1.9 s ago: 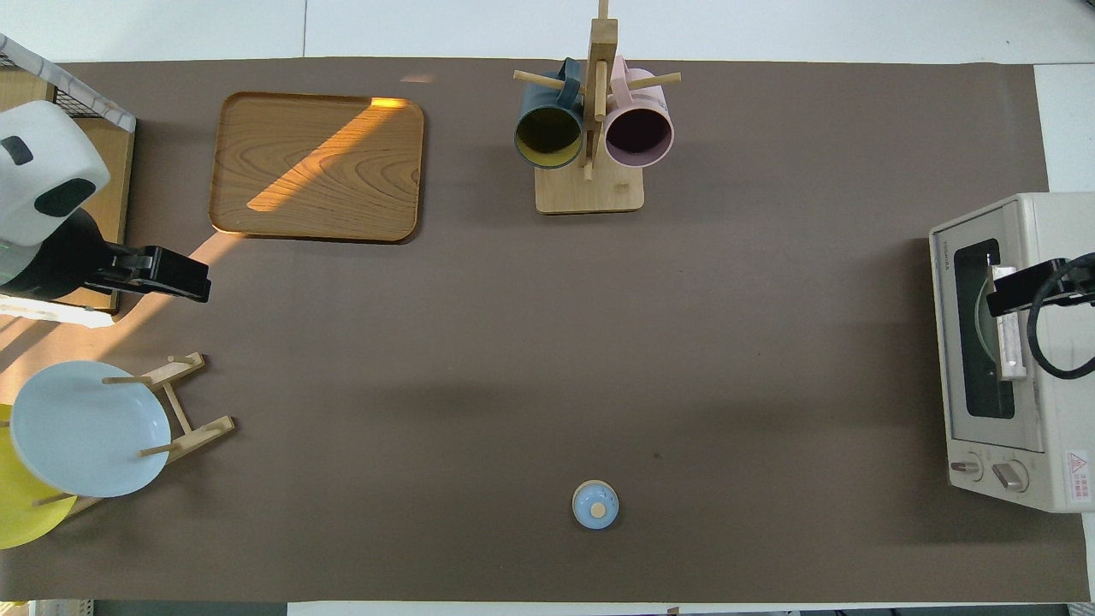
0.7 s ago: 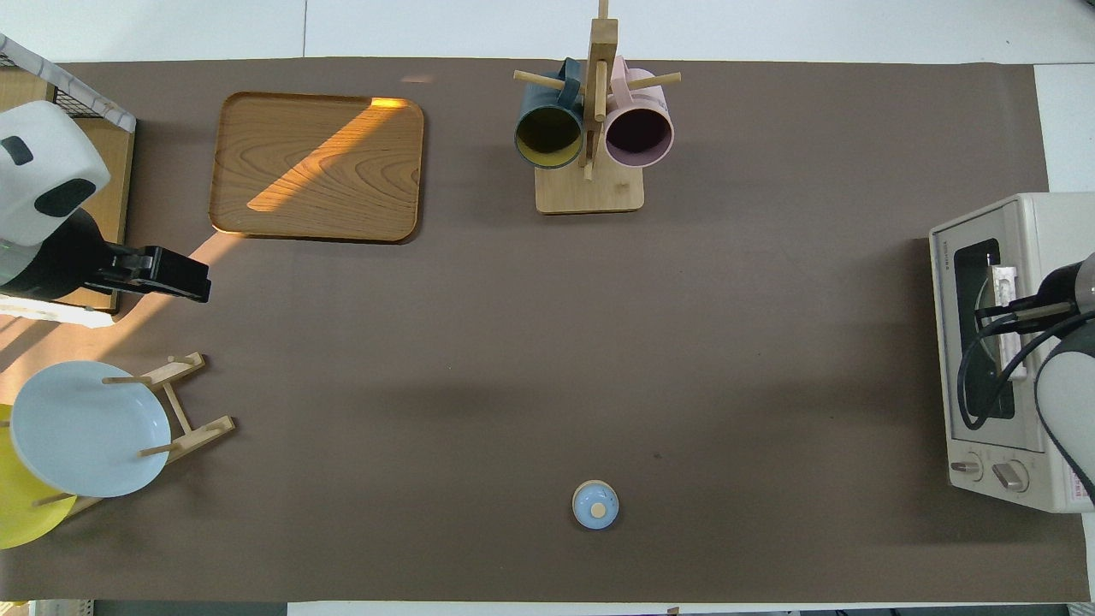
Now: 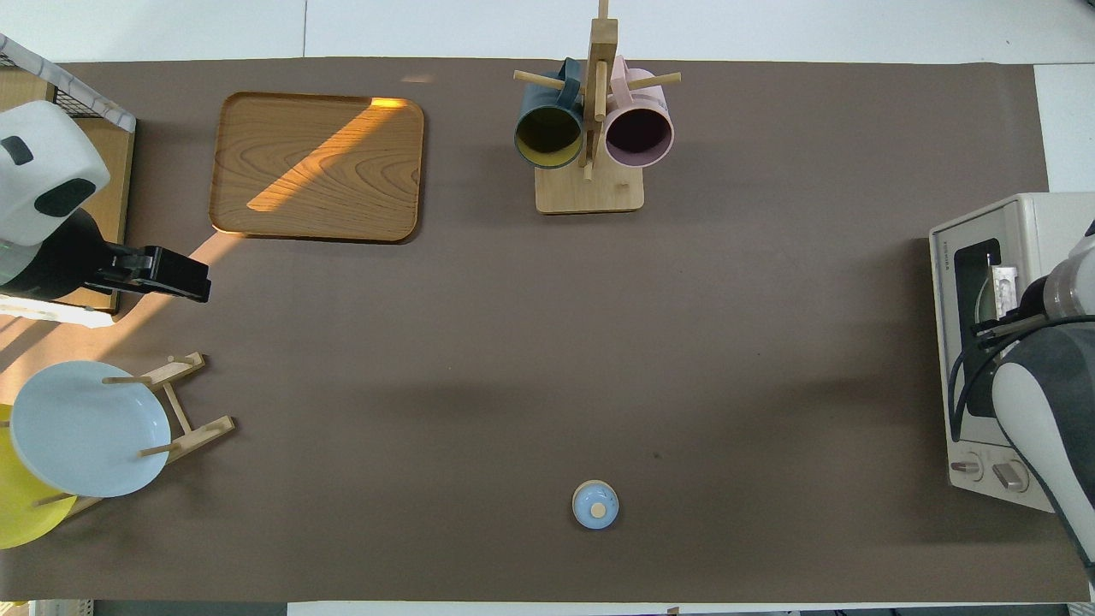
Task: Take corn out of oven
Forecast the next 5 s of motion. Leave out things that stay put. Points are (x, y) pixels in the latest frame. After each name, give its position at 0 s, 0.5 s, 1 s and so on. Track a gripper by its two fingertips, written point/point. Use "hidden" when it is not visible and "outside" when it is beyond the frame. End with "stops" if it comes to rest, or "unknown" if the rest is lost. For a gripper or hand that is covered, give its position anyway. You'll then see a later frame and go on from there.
toaster oven door: (987, 323) (987, 323) (980, 325) (945, 327) (918, 331) (901, 333) (890, 335) stops
robot's right gripper: (999, 330)/(998, 330) (1014, 329)/(1013, 329) (1014, 329)/(1013, 329) (953, 329)/(953, 329) (841, 328)/(840, 328) (819, 330)/(818, 330) (790, 325)/(790, 325) (909, 323)/(889, 325) (921, 330)/(898, 335) (902, 328)/(899, 329) (774, 317)/(772, 318)

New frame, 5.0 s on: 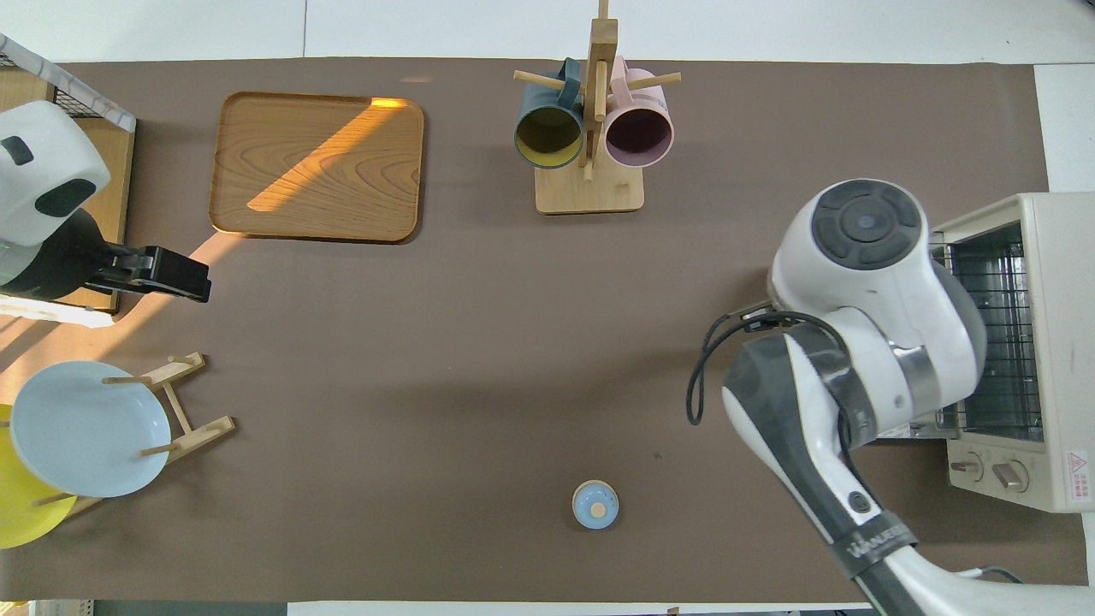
toaster oven door: (890, 335) (890, 335) (890, 335) (890, 335) (890, 335) (890, 335) (890, 335) (895, 334) (942, 328) (959, 327) (960, 327)
light green plate: hidden (695, 320) (657, 331) (628, 339) stops
yellow corn cob: hidden (703, 325) hidden hidden (630, 339) (630, 339) (630, 339) (630, 339) (634, 336) (587, 316) (398, 221)
robot's left gripper: (199, 286)/(108, 280) (199, 286)/(108, 280) (199, 286)/(107, 281) (204, 279)/(112, 277) (364, 302)/(281, 295) (468, 307)/(389, 305) (640, 353)/(572, 351) (668, 342)/(606, 342) (661, 330)/(613, 331) (630, 312)/(594, 315) (413, 205)/(375, 210)
robot's right gripper: (786, 316)/(784, 317) (623, 329)/(621, 329) (569, 328)/(566, 328) (588, 302)/(580, 300) (710, 307)/(709, 307) (801, 326)/(800, 326) (821, 336)/(820, 336) (841, 332)/(840, 332) (958, 317)/(957, 317) (1020, 331)/(1019, 331) (951, 328)/(951, 328)

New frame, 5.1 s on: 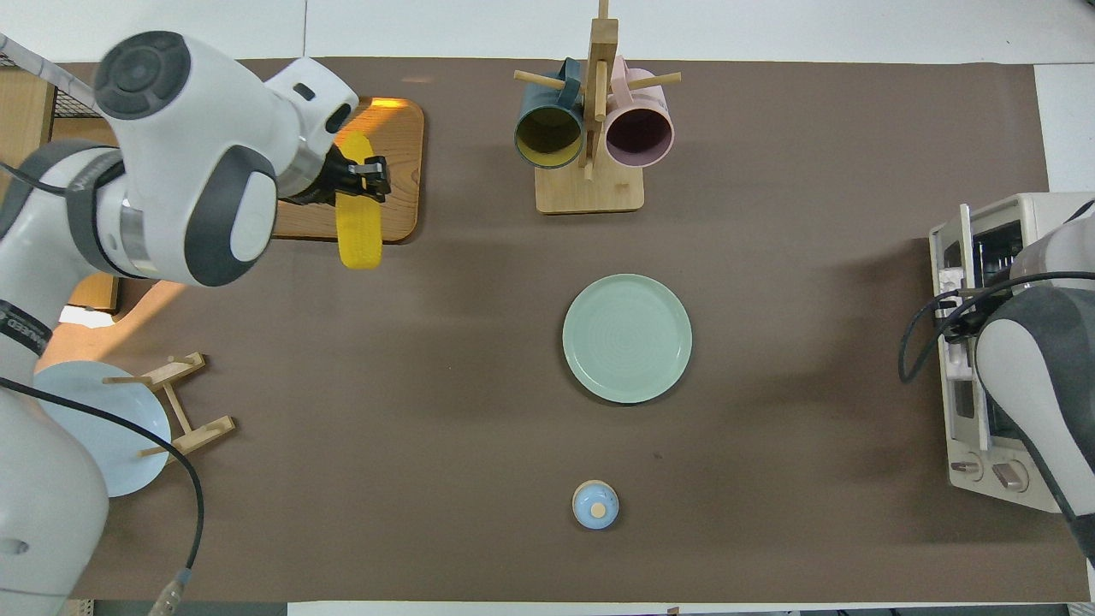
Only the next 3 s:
toaster oven door: (960, 327) (974, 325) (986, 324) stops
yellow corn cob: (358, 200) (319, 144) stops
robot's left gripper: (376, 188)/(339, 193) (330, 128)/(298, 133) (335, 131)/(296, 132) (321, 118)/(261, 121) (227, 135)/(147, 139) (166, 232)/(72, 236) (180, 286)/(89, 290)
robot's right gripper: (950, 332)/(950, 332) (984, 333)/(984, 333) (1045, 349)/(1039, 350) outside/(1019, 327) (1091, 297)/(995, 309) (1092, 294)/(996, 305) (1088, 304)/(993, 316)

